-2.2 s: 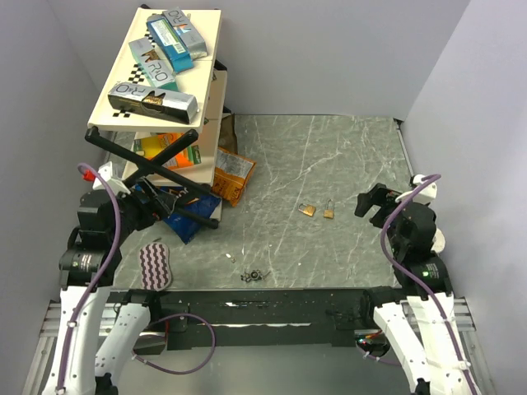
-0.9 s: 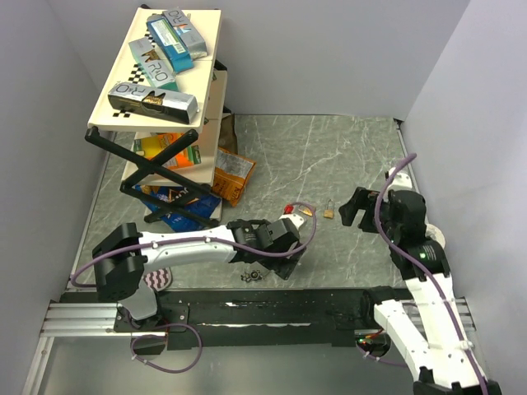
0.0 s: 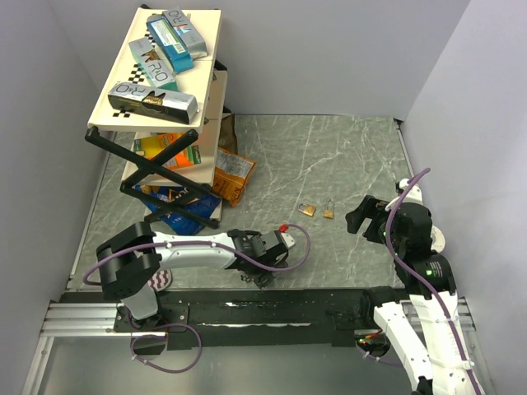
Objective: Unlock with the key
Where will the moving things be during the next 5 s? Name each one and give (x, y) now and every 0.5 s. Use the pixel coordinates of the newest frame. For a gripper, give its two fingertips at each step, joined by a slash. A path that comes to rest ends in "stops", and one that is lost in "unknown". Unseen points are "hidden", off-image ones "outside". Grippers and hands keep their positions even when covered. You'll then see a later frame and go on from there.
key with black figurine keychain: (254, 276) (258, 260) (261, 245) (263, 230) (262, 221) hidden hidden hidden (284, 233) stops
robot's left gripper: (248, 261)/(263, 280) (251, 265)/(260, 277) (255, 254)/(261, 258) (266, 218)/(273, 218) (261, 215)/(268, 213) (263, 214)/(269, 211) (252, 211)/(271, 202) (251, 209)/(269, 211) (259, 225)/(263, 240) (272, 234)/(269, 248) (280, 236)/(275, 251)
robot's right gripper: (348, 215)/(374, 222) (347, 216)/(373, 223) (346, 216)/(372, 222) (307, 218)/(329, 221) (266, 222)/(283, 218) (252, 224)/(266, 220) (261, 222)/(262, 221) (278, 231)/(281, 230) (285, 246)/(286, 245) (285, 241)/(286, 241) (285, 240)/(286, 240)

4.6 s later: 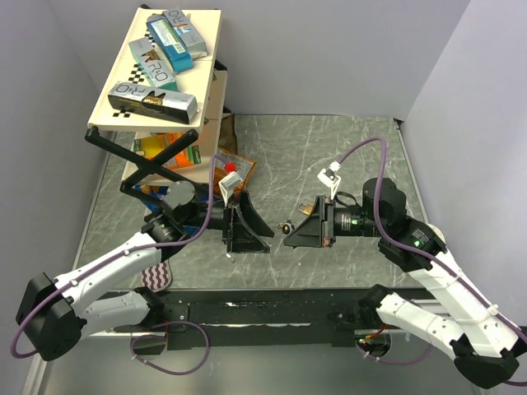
key with black figurine keychain: (286, 229) (285, 230) (285, 230) (284, 230) (284, 230) (271, 250) (261, 264) (264, 268) (265, 269) (266, 262) (264, 239)
robot's left gripper: (273, 234)/(270, 248) (284, 237)/(278, 252) (290, 236)/(285, 248) (286, 241)/(283, 248) (284, 245)/(284, 245) (274, 256)/(274, 256) (262, 274)/(262, 274) (262, 275)/(262, 275) (262, 275)/(262, 275) (262, 257)/(265, 265) (254, 220)/(262, 224)
robot's right gripper: (285, 240)/(286, 240) (285, 241)/(286, 241) (282, 241)/(283, 241) (282, 240)/(283, 240) (282, 239)/(283, 239) (287, 248)/(297, 246) (274, 253)/(281, 248) (261, 256)/(264, 253) (260, 261)/(260, 261) (263, 255)/(263, 255) (266, 224)/(266, 224)

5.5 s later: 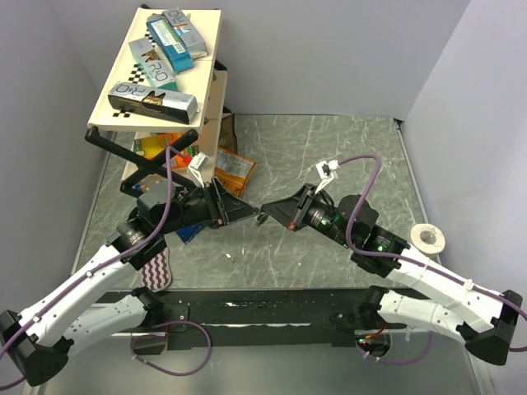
key with black figurine keychain: (262, 217) (262, 215) (260, 214) (255, 218) (255, 236) (258, 255) (256, 259) (250, 244) (245, 222) (247, 223) (249, 224)
robot's left gripper: (252, 211)/(259, 209) (254, 211)/(258, 209) (256, 211)/(257, 211) (249, 214)/(249, 214) (249, 236)/(249, 236) (247, 248)/(247, 248) (247, 251)/(247, 251) (247, 232)/(253, 240) (244, 207)/(250, 206) (247, 203)/(247, 203) (250, 208)/(250, 208)
robot's right gripper: (263, 205)/(263, 205) (261, 201)/(261, 201) (260, 201)/(260, 201) (258, 215)/(272, 213) (260, 227)/(279, 217) (254, 247)/(261, 240) (251, 250)/(253, 247) (249, 244)/(249, 244) (247, 212)/(247, 212) (245, 211)/(245, 211) (246, 218)/(251, 215)

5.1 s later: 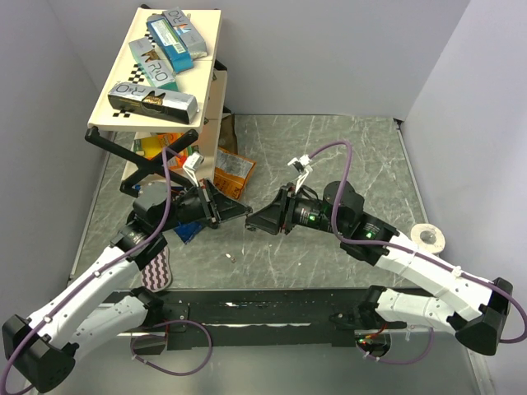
key with black figurine keychain: (249, 224) (248, 232) (260, 222) (287, 215) (317, 208) (333, 209) (340, 213) (340, 216) (333, 214) stops
cream shelf rack with boxes: (165, 119) (165, 119) (165, 119) (172, 118) (180, 117) stops
robot's left gripper: (251, 208)/(251, 208) (252, 210)/(252, 210) (253, 207)/(259, 206) (274, 200)/(294, 199) (282, 207)/(305, 205) (310, 209)/(332, 212) (314, 215)/(332, 220) (321, 213)/(336, 217) (322, 208)/(336, 214) (323, 213)/(330, 217) (302, 241)/(309, 245)
robot's right gripper: (246, 219)/(250, 216) (246, 221)/(247, 221) (256, 215)/(256, 215) (313, 197)/(313, 197) (328, 196)/(328, 196) (339, 198)/(339, 198) (345, 203)/(345, 203) (342, 206)/(342, 206) (337, 203)/(337, 203) stops

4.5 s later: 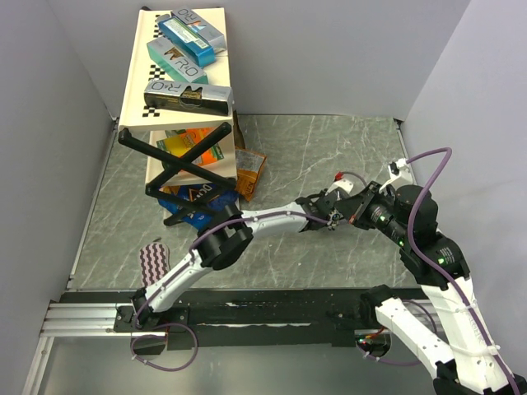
key with black figurine keychain: (333, 216) (332, 214) (317, 208) (315, 210) (313, 211) (307, 212) (309, 228) (288, 250) (265, 251) (261, 247) (263, 246)
brass padlock: hidden hidden hidden hidden hidden (248, 245) (250, 237) (259, 226) stops
robot's left gripper: (323, 214)/(329, 218) (300, 243)/(307, 247) (272, 242)/(279, 245) (265, 238)/(280, 243) (269, 240)/(273, 241) (247, 243)/(252, 244) (246, 239)/(251, 240) (259, 222)/(264, 221) stops
robot's right gripper: (336, 203)/(336, 203) (333, 202)/(333, 202) (325, 205)/(325, 205) (325, 207)/(325, 207) (323, 207)/(323, 207) (316, 208)/(316, 208) (330, 211)/(330, 211) (285, 243)/(285, 243) (266, 242)/(266, 242) (260, 240)/(260, 240) (261, 239)/(261, 239)

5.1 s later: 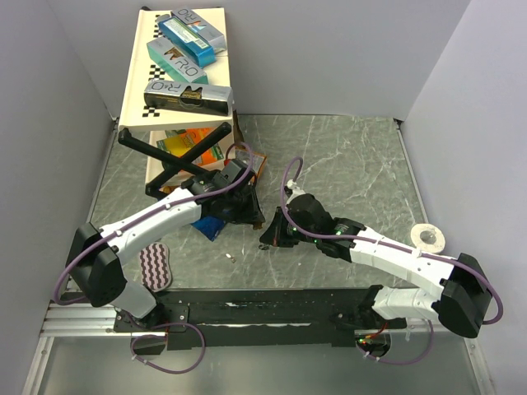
key with black figurine keychain: (263, 246) (260, 247) (263, 244) (260, 244) (259, 244) (259, 243) (256, 241) (256, 239) (256, 233) stops
brass padlock: (257, 225) (257, 225) (258, 223) (258, 223) (255, 222) (255, 222) (253, 221) (253, 220) (253, 218) stops
robot's left gripper: (257, 221)/(262, 220) (256, 222)/(262, 220) (257, 220)/(263, 219) (257, 220)/(262, 219) (255, 219)/(260, 218) (255, 219)/(260, 217) (253, 217)/(258, 216) (253, 216)/(258, 215) (252, 215)/(257, 213) (253, 212)/(258, 210) (251, 207)/(256, 205)
robot's right gripper: (262, 239)/(262, 239) (262, 238)/(262, 238) (262, 236)/(262, 236) (262, 236)/(262, 236) (260, 234)/(260, 234) (260, 233)/(260, 233) (257, 231)/(257, 231) (258, 230)/(258, 230) (256, 229)/(256, 229) (257, 220)/(257, 220) (255, 215)/(255, 215)

